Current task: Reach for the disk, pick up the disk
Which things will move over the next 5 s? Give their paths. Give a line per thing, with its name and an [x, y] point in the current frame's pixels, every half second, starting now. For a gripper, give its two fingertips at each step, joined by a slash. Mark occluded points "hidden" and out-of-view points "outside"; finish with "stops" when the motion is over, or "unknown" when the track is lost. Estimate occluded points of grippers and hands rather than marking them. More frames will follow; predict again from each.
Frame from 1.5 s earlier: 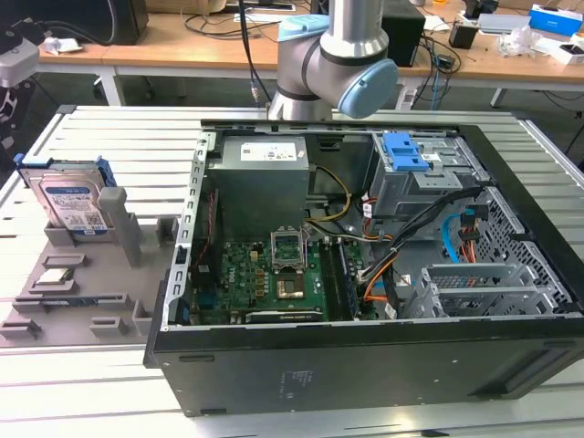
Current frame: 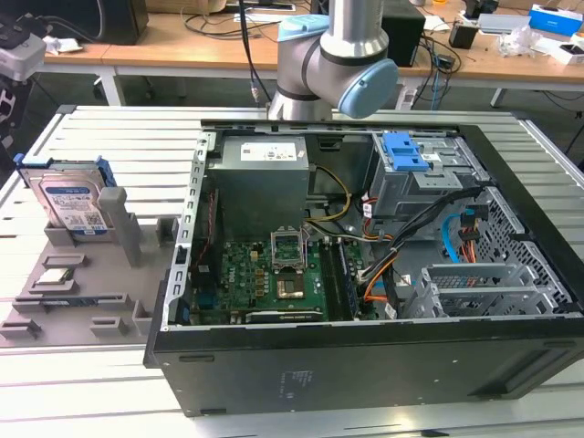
black robot gripper: [12, 160]/[0, 168] [12, 159]/[0, 168] [11, 158]/[0, 167] [11, 156]/[0, 166] [11, 155]/[0, 166] [10, 154]/[0, 166] [10, 152]/[0, 165] [10, 150]/[0, 164] [10, 148]/[0, 164] stops

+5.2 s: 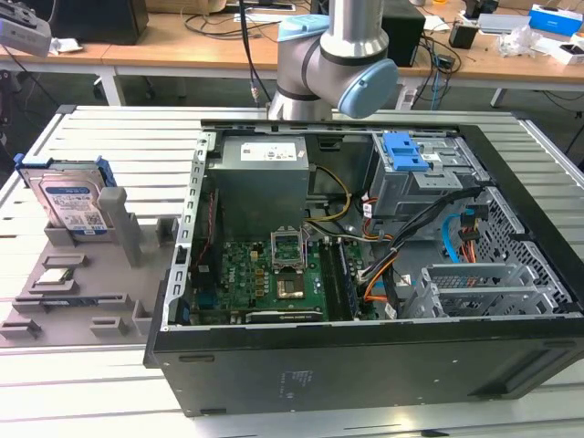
black robot gripper: [9, 144]/[0, 162] [10, 142]/[0, 160] [11, 141]/[0, 159] [13, 139]/[0, 158] [19, 136]/[3, 156] [26, 133]/[6, 153] [33, 131]/[12, 151] [38, 131]/[18, 152] [42, 135]/[22, 156] [43, 137]/[25, 158] [44, 138]/[26, 159]

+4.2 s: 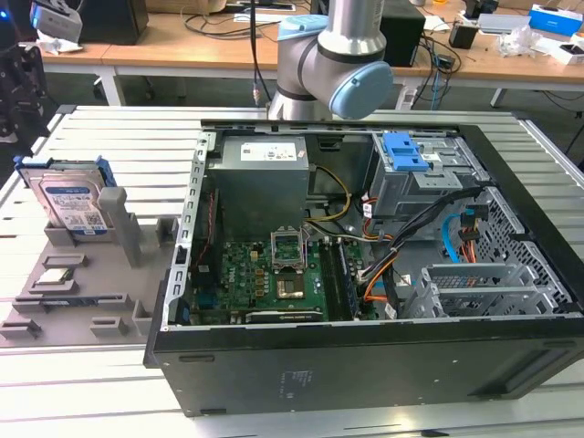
black robot gripper: [43, 136]/[24, 157] [44, 137]/[25, 158] [44, 139]/[27, 160] [46, 141]/[28, 162] [48, 145]/[31, 166] [50, 148]/[32, 168] [53, 154]/[37, 174] [57, 161]/[42, 180] [59, 165]/[44, 184] [61, 169]/[47, 188] [62, 174]/[49, 193]

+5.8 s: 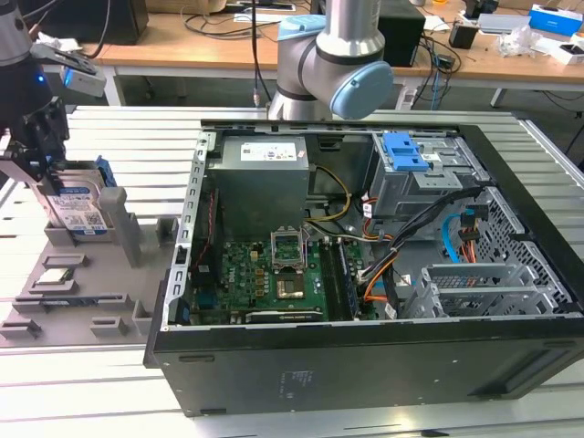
hard disk in blue caddy: [74, 199] [74, 199] [74, 199] [74, 199] [74, 199] [74, 198] [74, 197] [74, 197] [74, 195] [72, 189] [70, 183]
black robot gripper: [62, 179]/[51, 195] [62, 182]/[52, 197] [62, 185]/[53, 197] [61, 186]/[54, 197] [61, 186]/[54, 197] [61, 185]/[54, 196] [61, 185]/[54, 195] [60, 184]/[54, 195] [60, 182]/[53, 193] [57, 175]/[50, 186] [54, 168]/[47, 178]

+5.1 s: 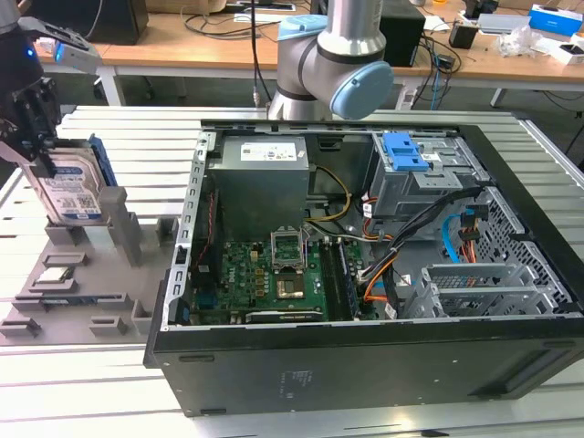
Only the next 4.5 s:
hard disk in blue caddy: [69, 182] [67, 175] [65, 169] [63, 163] [61, 156] [58, 148] [55, 140] [52, 132] [50, 124] [46, 115]
black robot gripper: [53, 166]/[47, 177] [49, 159]/[43, 170] [46, 152]/[39, 164] [42, 145]/[35, 157] [38, 138]/[32, 150] [33, 128]/[27, 140] [28, 118]/[21, 130] [24, 110]/[17, 122] [20, 101]/[13, 113] [15, 91]/[8, 103]

